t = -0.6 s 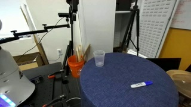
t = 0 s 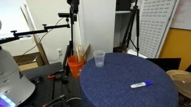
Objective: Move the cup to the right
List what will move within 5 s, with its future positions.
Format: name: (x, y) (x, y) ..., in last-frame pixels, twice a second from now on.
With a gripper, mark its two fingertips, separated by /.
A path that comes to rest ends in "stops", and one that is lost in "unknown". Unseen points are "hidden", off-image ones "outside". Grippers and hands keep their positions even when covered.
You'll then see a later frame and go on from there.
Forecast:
clear plastic cup: (99, 59) (99, 59) (99, 59) (99, 59) (99, 59) (100, 58) (100, 57) (100, 53) (102, 50) (106, 50) (109, 55)
gripper: (75, 22)/(73, 24) (85, 31)/(82, 31) (92, 43)/(88, 42) (95, 50)/(91, 48) (97, 54)/(93, 52) (98, 56)/(95, 54) (98, 55)/(98, 55) (98, 51)/(98, 51) (99, 45)/(98, 45) (105, 45)/(105, 44) (110, 51)/(110, 51)

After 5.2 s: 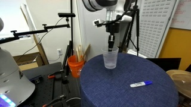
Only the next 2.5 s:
clear plastic cup: (110, 58) (107, 62) (104, 67) (102, 69) stops
gripper: (110, 53)/(110, 53) (107, 58)/(107, 57) (104, 63)/(104, 63) (103, 66)/(103, 65) (102, 66)/(103, 61) (98, 58)/(99, 53)

